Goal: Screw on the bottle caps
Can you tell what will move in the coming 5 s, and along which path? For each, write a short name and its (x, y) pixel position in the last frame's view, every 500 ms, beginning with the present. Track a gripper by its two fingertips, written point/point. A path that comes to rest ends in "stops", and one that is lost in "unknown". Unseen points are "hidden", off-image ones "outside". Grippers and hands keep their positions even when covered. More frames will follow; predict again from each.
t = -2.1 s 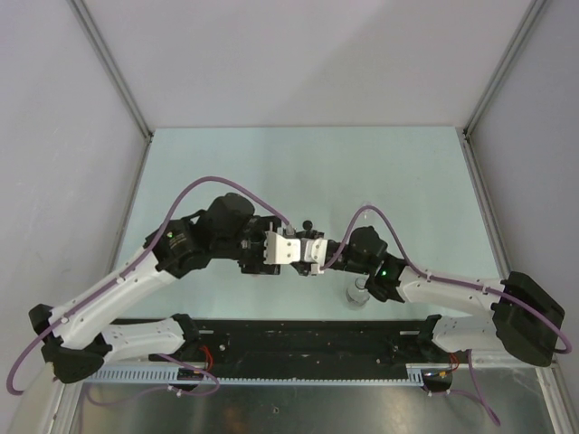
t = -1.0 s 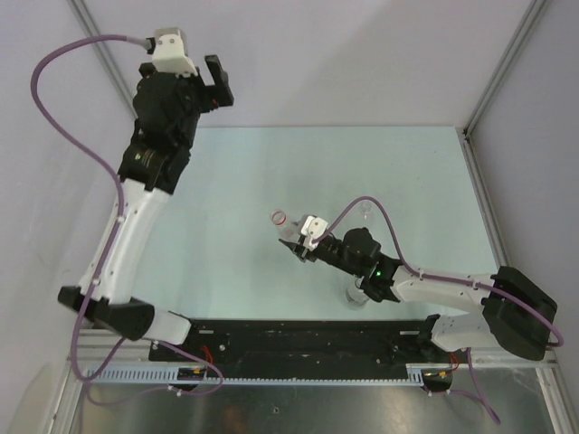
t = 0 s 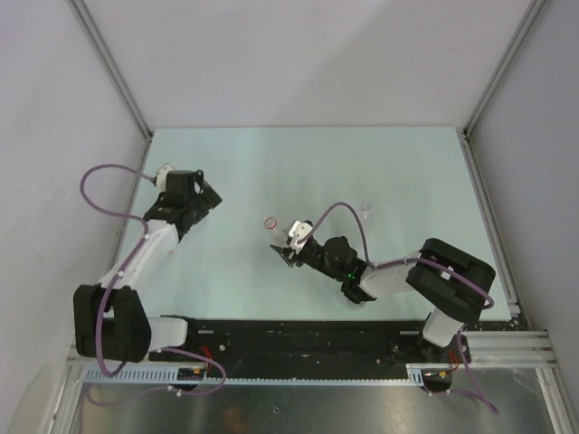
clear bottle with red label: (281, 236) (281, 234) (284, 235) (290, 234) (296, 232) (298, 229) (290, 221) (277, 206) stops
robot's left gripper: (192, 218)/(214, 199) (182, 242)/(203, 219) (184, 238)/(205, 217) (199, 218)/(221, 200) (256, 192)/(275, 203) (278, 203)/(299, 212) (291, 202)/(293, 203) (263, 179)/(270, 179) (265, 186)/(272, 185) (267, 187)/(277, 185) (253, 186)/(283, 182)
robot's right gripper: (271, 245)/(279, 232) (259, 234)/(267, 221) (269, 238)/(277, 225) (283, 221)/(291, 206) (288, 237)/(293, 222) (289, 237)/(293, 221) (288, 236)/(295, 217) (300, 239)/(317, 207) (347, 207)/(380, 195) (359, 208)/(393, 199) (365, 208)/(399, 201)

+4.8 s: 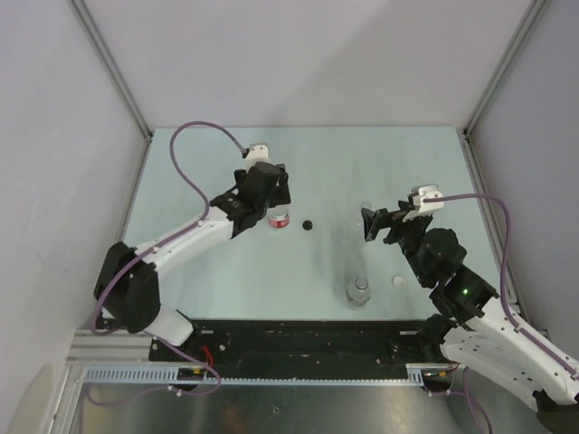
red bottle cap: hidden (153, 267) (153, 267) (153, 267) (153, 267) (152, 265) (155, 260) (190, 226) (254, 194) (290, 227) (295, 225)
robot's left gripper: (257, 192)/(283, 188) (206, 177)/(234, 161) (155, 285)/(162, 258) (140, 294)/(142, 279) (142, 280)/(146, 266) (144, 273)/(148, 262) (148, 263)/(148, 263) (174, 230)/(174, 230) (263, 189)/(263, 189) (293, 214)/(293, 214) (295, 214)/(295, 214)
robot's right gripper: (364, 208)/(399, 201) (364, 209)/(398, 202) (363, 210)/(397, 202) (354, 215)/(388, 205) (354, 214)/(388, 203) (355, 214)/(388, 203) (356, 213)/(389, 203) (353, 211)/(386, 200) (326, 211)/(343, 194) (312, 224)/(307, 207) (298, 232)/(293, 219)

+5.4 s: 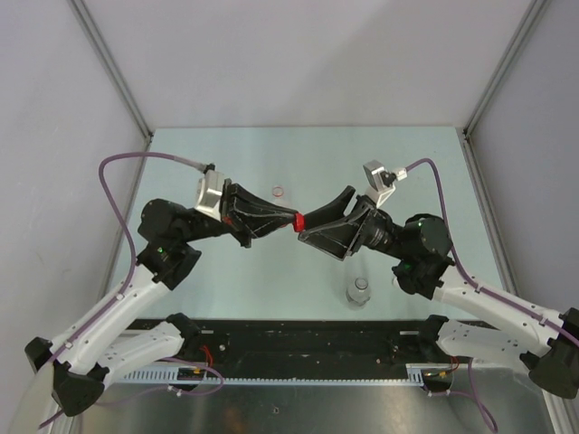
red bottle cap: (299, 222) (300, 223) (300, 225) (318, 213) (335, 200) (346, 192) (344, 191) (342, 191) (346, 191) (352, 190) (359, 190)
robot's left gripper: (299, 214)/(299, 214) (300, 217)/(300, 217) (301, 219)/(301, 219) (301, 222)/(301, 222) (274, 186)/(292, 222) (256, 213)/(284, 223) (262, 211)/(288, 218) (266, 218)/(291, 224) (266, 213)/(291, 218) (266, 208)/(293, 212) (270, 207)/(291, 210)
robot's right gripper: (299, 233)/(294, 220) (297, 232)/(294, 222) (298, 233)/(295, 223) (298, 232)/(296, 224) (323, 207)/(325, 201) (339, 197)/(346, 193) (341, 196)/(347, 193) (339, 195)/(345, 191) (337, 195)/(344, 192) (345, 194)/(352, 191) (354, 192)/(361, 190)

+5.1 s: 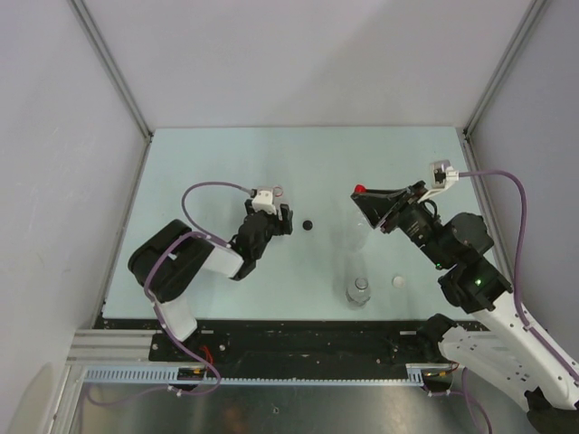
clear bottle with red label: (279, 210) (281, 206) (281, 186) (301, 177) (301, 198) (298, 223) (295, 249) (293, 268) (292, 277) (292, 280) (291, 282)
red bottle cap: (359, 190) (362, 190) (366, 193) (363, 191) (340, 189) (331, 210) (322, 231) (313, 249) (308, 258) (308, 264) (308, 269)
robot's left gripper: (270, 208)/(291, 211) (276, 206)/(294, 209) (277, 181)/(294, 189) (305, 159)/(313, 181) (305, 188)/(308, 208) (302, 216)/(304, 236) (296, 243)/(295, 263) (295, 267)/(292, 285) (295, 273)/(291, 290) (295, 277)/(290, 294) (295, 278)/(290, 295)
robot's right gripper: (355, 193)/(362, 190) (357, 193)/(364, 190) (361, 197)/(369, 195) (357, 195)/(365, 193) (336, 192)/(345, 188) (318, 235)/(324, 225) (317, 249)/(322, 239) (310, 255)/(314, 244) (308, 265)/(310, 254) (307, 270)/(309, 259) (309, 276)/(310, 265)

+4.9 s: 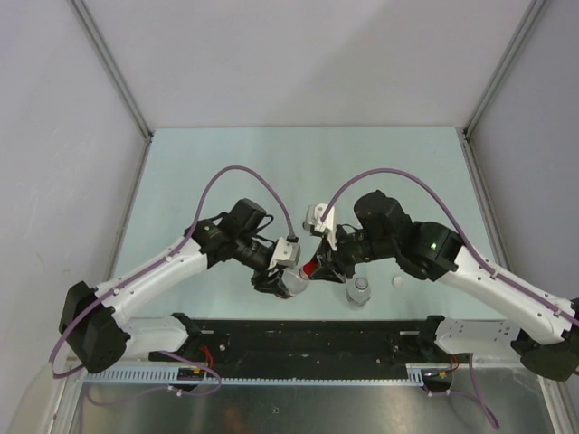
clear bottle with red label: (291, 282) (291, 282) (290, 279) (288, 275) (288, 270) (290, 261) (292, 253) (293, 248) (294, 241) (296, 239) (289, 239)
red bottle cap: (308, 269) (307, 269) (306, 266) (304, 261) (302, 254) (303, 244) (304, 233) hidden hidden (315, 228) hidden
robot's left gripper: (295, 278)/(290, 294) (294, 279)/(289, 295) (292, 275)/(288, 291) (291, 273)/(287, 289) (291, 265)/(288, 281) (292, 260)/(289, 276) (295, 251)/(294, 266) (294, 246)/(294, 262) (294, 237)/(296, 253) (302, 235)/(303, 252) (302, 231)/(303, 248)
robot's right gripper: (309, 276)/(311, 264) (307, 276)/(309, 264) (306, 272)/(308, 260) (305, 270)/(307, 258) (300, 259)/(305, 248) (302, 253)/(307, 244) (302, 238)/(310, 231) (304, 233)/(314, 229) (306, 225)/(317, 225) (299, 226)/(318, 226) (289, 251)/(317, 230)

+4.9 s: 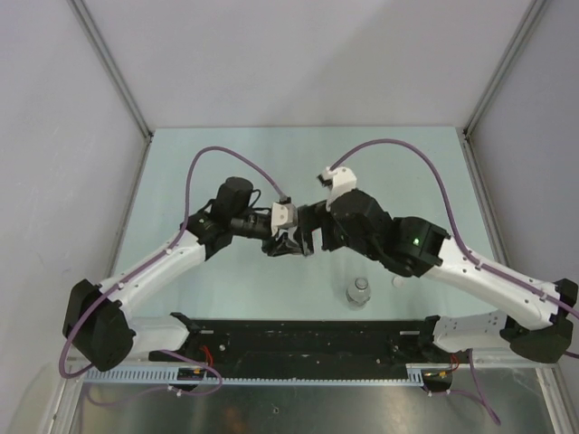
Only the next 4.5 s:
clear bottle with red label: (289, 239) (289, 241) (285, 251) (282, 258) (281, 258) (282, 257) (283, 247) (284, 234) (284, 227) (281, 226)
red bottle cap: hidden (300, 231) (297, 244) (294, 254) (293, 255) (295, 253) hidden hidden (302, 212) hidden
robot's left gripper: (304, 233)/(304, 250) (300, 233)/(300, 249) (295, 251)/(292, 268) (294, 255)/(291, 271) (294, 256)/(291, 272) (293, 255)/(289, 272) (291, 241)/(290, 257) (287, 231)/(289, 246) (290, 219)/(293, 234) (292, 219)/(294, 237)
robot's right gripper: (296, 235)/(328, 222) (302, 267)/(319, 231) (313, 269)/(319, 232) (299, 270)/(300, 241) (294, 269)/(294, 246) (294, 260)/(296, 247) (292, 236)/(300, 227) (291, 218)/(303, 218) (292, 205)/(324, 203) (284, 225)/(314, 201)

